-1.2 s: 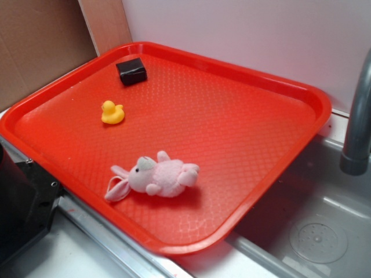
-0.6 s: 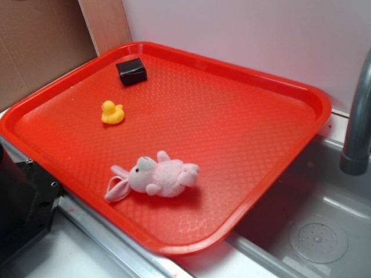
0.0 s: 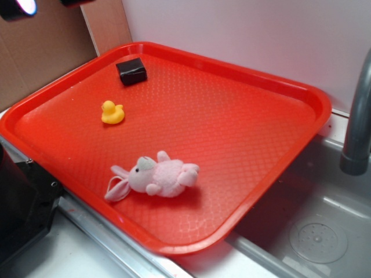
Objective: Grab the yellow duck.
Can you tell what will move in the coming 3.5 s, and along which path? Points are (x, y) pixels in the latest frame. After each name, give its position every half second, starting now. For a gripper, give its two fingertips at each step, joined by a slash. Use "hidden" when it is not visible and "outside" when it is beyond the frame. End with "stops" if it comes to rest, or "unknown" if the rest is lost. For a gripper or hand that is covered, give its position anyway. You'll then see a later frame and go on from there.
yellow rubber duck: (113, 113) (113, 113) (113, 113) (113, 113) (117, 112) (108, 86) (90, 43) (75, 8)
robot's right gripper: (37, 17)/(84, 5) (66, 59)/(112, 47) (84, 93)/(127, 85) (100, 112)/(141, 105) (112, 115)/(141, 111) (117, 91)/(143, 88) (109, 42)/(135, 41) (72, 5)/(97, 1)

